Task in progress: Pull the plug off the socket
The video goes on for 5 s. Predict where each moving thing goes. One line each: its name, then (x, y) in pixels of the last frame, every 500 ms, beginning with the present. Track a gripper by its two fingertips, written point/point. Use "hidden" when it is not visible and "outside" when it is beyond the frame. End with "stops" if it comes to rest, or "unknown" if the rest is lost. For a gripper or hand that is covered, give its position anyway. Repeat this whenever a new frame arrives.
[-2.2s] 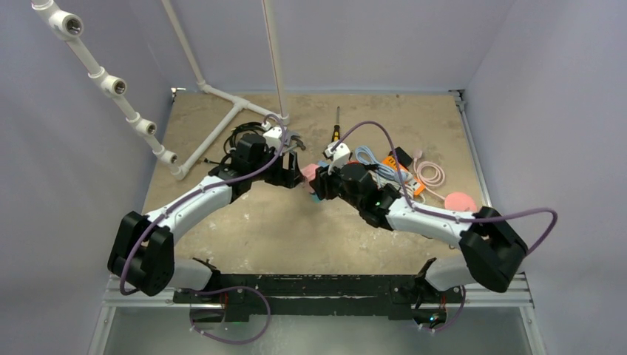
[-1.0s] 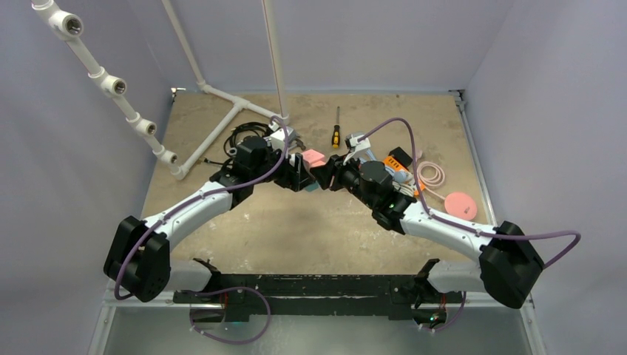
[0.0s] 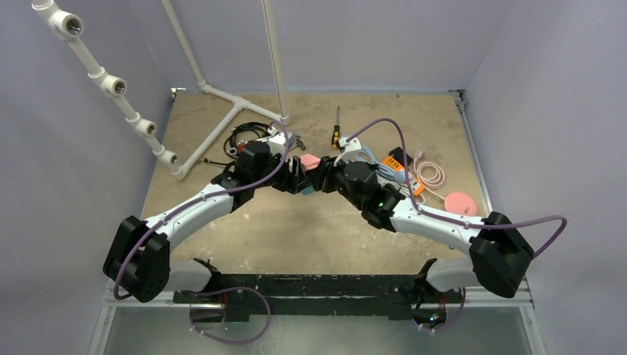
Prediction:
pink cube socket: (311, 165) (311, 164) (315, 143) (320, 108) (320, 103) (320, 103) hidden hidden hidden hidden hidden
teal plug: (308, 187) (308, 187) (313, 155) (320, 101) (321, 92) (320, 91) hidden hidden hidden hidden hidden
small salmon plug: hidden hidden hidden (326, 162) (344, 205) (366, 256) (369, 265) stops
robot's left gripper: (296, 176)/(309, 181) (298, 175)/(311, 181) (296, 176)/(306, 179) (294, 171)/(294, 171) (287, 170)/(299, 174) (290, 157)/(308, 162) (323, 113)/(343, 118) (313, 96)/(333, 98) (315, 95)/(334, 97) (314, 97)/(323, 98) (310, 100)/(320, 100)
robot's right gripper: (307, 172)/(318, 169) (311, 173)/(321, 168) (306, 171)/(318, 169) (306, 169)/(317, 166) (349, 167)/(365, 169) (352, 155)/(377, 159) (363, 156)/(388, 158) (357, 158)/(382, 159) (354, 160)/(378, 160) (353, 160)/(378, 161) (346, 167)/(369, 160)

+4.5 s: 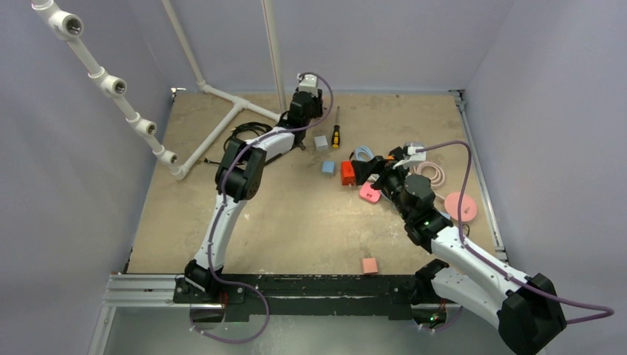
pink cube socket: hidden hidden (322, 157) (325, 168) (328, 177) (328, 177) (327, 177) (324, 177) (322, 177) stops
teal plug: hidden hidden (314, 142) (320, 153) (325, 163) (324, 162) (323, 162) (321, 161) (317, 160) (314, 159) (310, 159)
robot's left gripper: (313, 100)/(322, 101) (309, 101)/(320, 101) (310, 146)/(320, 146) (321, 164)/(329, 165) (323, 166)/(330, 168) (323, 164)/(330, 166) (319, 165)/(326, 167) (317, 162)/(324, 163) (312, 162)/(319, 163) (312, 159)/(319, 160) (305, 161)/(312, 162)
robot's right gripper: (354, 160)/(378, 161) (344, 169)/(366, 159) (329, 184)/(347, 166) (319, 186)/(340, 172) (318, 184)/(341, 172) (321, 182)/(336, 174) (319, 184)/(334, 176) (318, 180)/(333, 173) (314, 182)/(330, 173) (316, 178)/(331, 170) (308, 182)/(325, 173)

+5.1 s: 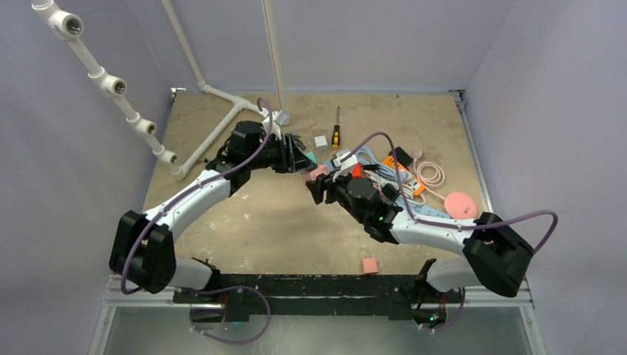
pink cube socket: (316, 176) (324, 175) (329, 181) (336, 176) (335, 177) (332, 179) (321, 177) (323, 180) (330, 182) (330, 199) (332, 197)
teal plug: (310, 159) (314, 159) (320, 166) (328, 159) (326, 161) (324, 164) (313, 160) (304, 155) (301, 154) (304, 189) (304, 190)
robot's left gripper: (304, 161)/(311, 162) (306, 156)/(312, 157) (281, 136)/(290, 136) (309, 152)/(326, 158) (314, 154)/(329, 159) (326, 164)/(331, 166) (313, 159)/(319, 160) (290, 142)/(297, 142) (299, 155)/(308, 155) (300, 187)/(312, 188) (287, 183)/(313, 184)
robot's right gripper: (309, 181)/(325, 173) (315, 176)/(330, 168) (320, 186)/(336, 179) (325, 180)/(342, 173) (322, 183)/(339, 175) (321, 186)/(338, 177) (312, 182)/(329, 174) (311, 191)/(327, 181) (323, 185)/(340, 180) (325, 196)/(342, 194) (323, 186)/(349, 183)

